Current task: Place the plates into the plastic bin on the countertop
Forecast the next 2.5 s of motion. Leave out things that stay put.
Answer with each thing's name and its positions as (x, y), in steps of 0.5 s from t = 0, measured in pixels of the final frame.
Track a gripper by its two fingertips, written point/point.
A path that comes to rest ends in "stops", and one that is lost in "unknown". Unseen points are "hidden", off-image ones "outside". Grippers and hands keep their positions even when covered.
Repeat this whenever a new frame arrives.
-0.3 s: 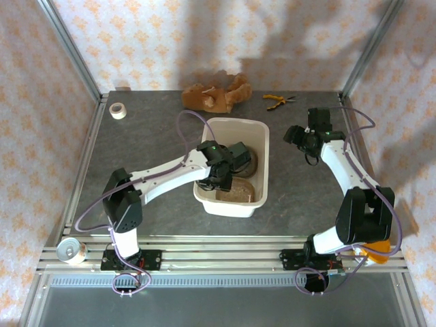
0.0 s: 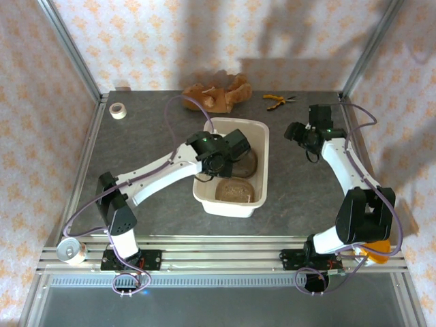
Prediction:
robot's left gripper: (208, 166)/(223, 169) (169, 130)/(190, 128) (130, 158)/(157, 154) (122, 156)/(148, 151) (119, 165)/(144, 159) (124, 156)/(148, 151)
robot's right gripper: (290, 134)/(306, 142) (296, 131)/(315, 140) (311, 156)/(333, 167) (305, 151)/(327, 161) (295, 152)/(318, 157) (294, 150)/(317, 155)

